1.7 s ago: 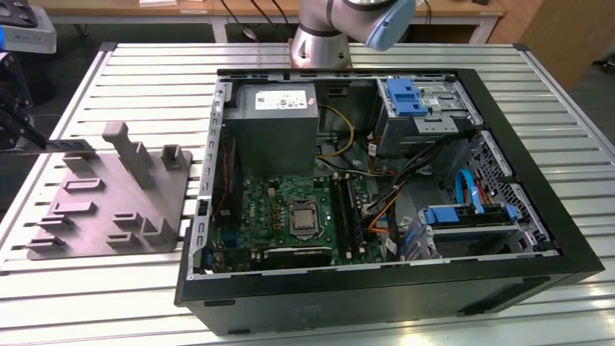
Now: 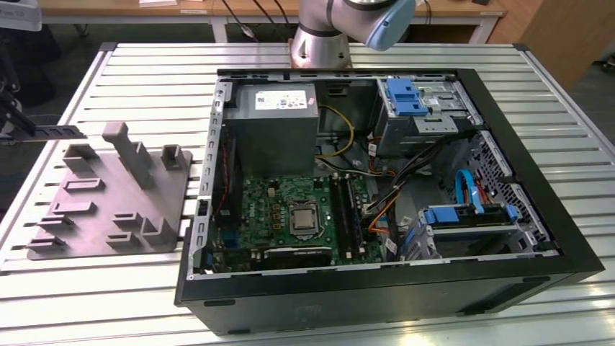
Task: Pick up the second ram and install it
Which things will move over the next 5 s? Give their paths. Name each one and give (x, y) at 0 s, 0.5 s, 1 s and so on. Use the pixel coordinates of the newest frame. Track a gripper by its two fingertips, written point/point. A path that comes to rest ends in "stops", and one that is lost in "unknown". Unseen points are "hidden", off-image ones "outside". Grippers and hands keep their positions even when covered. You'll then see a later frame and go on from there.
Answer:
dark blue RAM stick: (24, 134) (19, 130) (16, 126) (12, 122) (9, 118) (5, 114) (1, 109) (0, 106) (0, 106) (0, 115) (0, 116)
gripper: (30, 143)/(30, 146) (27, 139)/(26, 142) (24, 136)/(23, 139) (20, 132)/(19, 135) (17, 128)/(16, 131) (13, 124)/(12, 127) (9, 120)/(8, 123) (3, 114)/(2, 117) (2, 116)/(0, 119) outside outside

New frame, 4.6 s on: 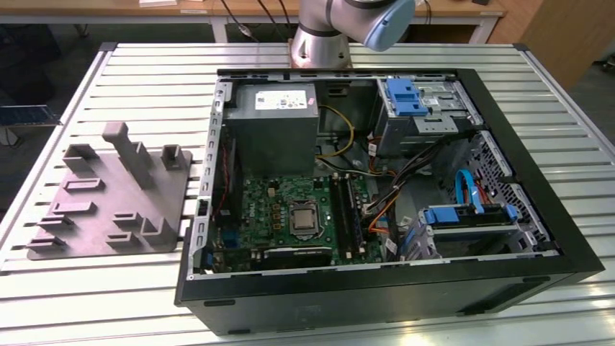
dark blue RAM stick: (0, 116) (0, 116) (8, 117) (20, 117) (43, 117) (67, 118) (91, 118) (114, 118) (135, 119) (157, 121) (178, 122)
gripper: outside outside (8, 128)/(7, 131) (31, 127)/(30, 130) (54, 127)/(53, 130) (76, 127)/(75, 129) (98, 127)/(97, 129) (120, 126)/(120, 129) (142, 126)/(141, 129) (163, 126)/(162, 129) (185, 128)/(184, 131)

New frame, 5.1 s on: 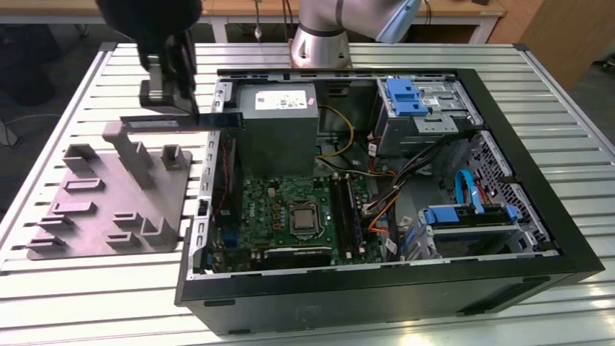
dark blue RAM stick: (183, 122) (203, 124) (224, 126) (244, 128) (263, 131) (280, 134) (291, 138) (303, 143) (314, 147) (321, 152) (327, 159)
gripper: (189, 128)/(189, 131) (210, 130)/(210, 133) (230, 132)/(230, 134) (250, 133)/(250, 136) (269, 135)/(269, 137) (286, 138)/(287, 140) (299, 142)/(300, 144) (310, 146)/(311, 148) (320, 150)/(320, 152) (329, 154)/(329, 156) (333, 160)/(333, 163)

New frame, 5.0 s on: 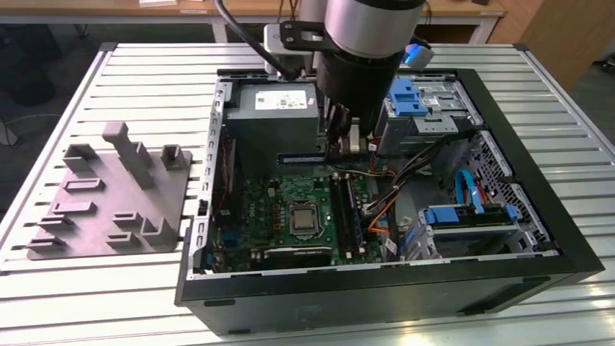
dark blue RAM stick: (327, 159) (327, 173) (328, 184) (328, 188) stops
gripper: (333, 160)/(333, 163) (334, 174)/(335, 176) (335, 187)/(336, 190) (335, 192)/(336, 194) stops

